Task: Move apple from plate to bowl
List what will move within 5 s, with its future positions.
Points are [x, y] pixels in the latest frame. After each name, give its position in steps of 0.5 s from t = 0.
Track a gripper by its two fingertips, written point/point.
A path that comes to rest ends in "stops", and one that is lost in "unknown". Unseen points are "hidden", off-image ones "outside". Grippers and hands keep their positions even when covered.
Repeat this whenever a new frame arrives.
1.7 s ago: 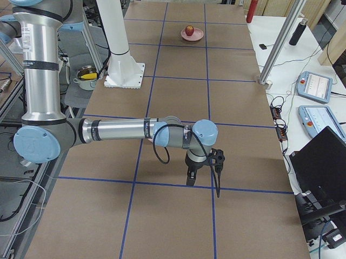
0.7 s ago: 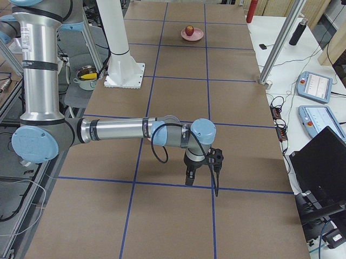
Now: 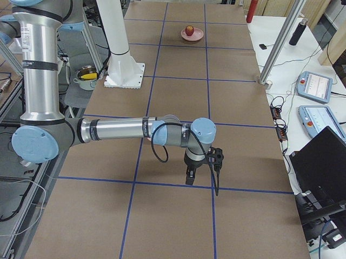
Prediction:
pink bowl: [155, 134] [155, 134] [155, 134] [155, 134] [155, 134] [155, 134] [155, 134] [157, 130] [165, 116] [170, 106] hidden
robot's left gripper: outside outside outside outside/[201, 0] outside/[200, 1] outside/[200, 1] outside/[200, 1] outside/[200, 1] [201, 3]/[201, 7] [199, 14]/[199, 19] [194, 22]/[195, 27]
robot's right gripper: [190, 163]/[188, 181] [199, 155]/[199, 173] [200, 146]/[202, 164] [188, 133]/[191, 149] [169, 131]/[172, 146] [160, 131]/[163, 145] [155, 133]/[158, 146] [156, 138]/[156, 138] [162, 128]/[162, 128] [177, 114]/[177, 115] [189, 104]/[189, 104]

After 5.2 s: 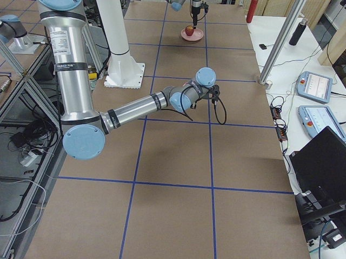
red apple: [189, 31] [189, 31] [189, 31] [190, 30] [192, 27] [194, 24] [197, 26] [200, 27] [200, 28] [200, 30] [199, 42]
robot's left gripper: [193, 23]/[194, 28] [192, 25]/[192, 31] [190, 26]/[190, 32] [189, 27]/[189, 33] [189, 25]/[189, 30] [194, 20]/[195, 26] [199, 22]/[200, 27] [200, 25]/[201, 31] [200, 26]/[201, 31] [199, 27]/[200, 33] [196, 37]/[198, 42]
robot's right gripper: [191, 101]/[191, 102] [193, 98]/[193, 98] [193, 97]/[193, 98] [193, 97]/[193, 98] [194, 94]/[193, 94] [195, 83]/[195, 84] [202, 80]/[202, 81] [201, 82]/[201, 82] [198, 81]/[198, 81] [198, 78]/[198, 81] [206, 70]/[205, 79]

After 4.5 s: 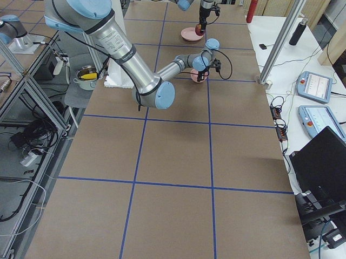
red apple: [200, 30] [199, 42] [198, 54] [198, 63] [199, 70] [199, 73] stops
robot's left gripper: [199, 27]/[200, 33] [196, 37]/[198, 42] [196, 52]/[199, 57] [197, 62]/[200, 68] [199, 68]/[201, 73] [198, 68]/[201, 75] [204, 59]/[206, 65] [210, 32]/[210, 37] [207, 7]/[207, 12] outside/[201, 3] outside
robot's right gripper: [198, 79]/[198, 81] [206, 70]/[205, 79] [215, 82]/[212, 92] [219, 100]/[219, 111] [220, 105]/[220, 118] [221, 106]/[221, 119] [223, 115]/[225, 128] [222, 132]/[226, 147] [217, 150]/[221, 166] [207, 156]/[210, 173] [194, 157]/[195, 174]

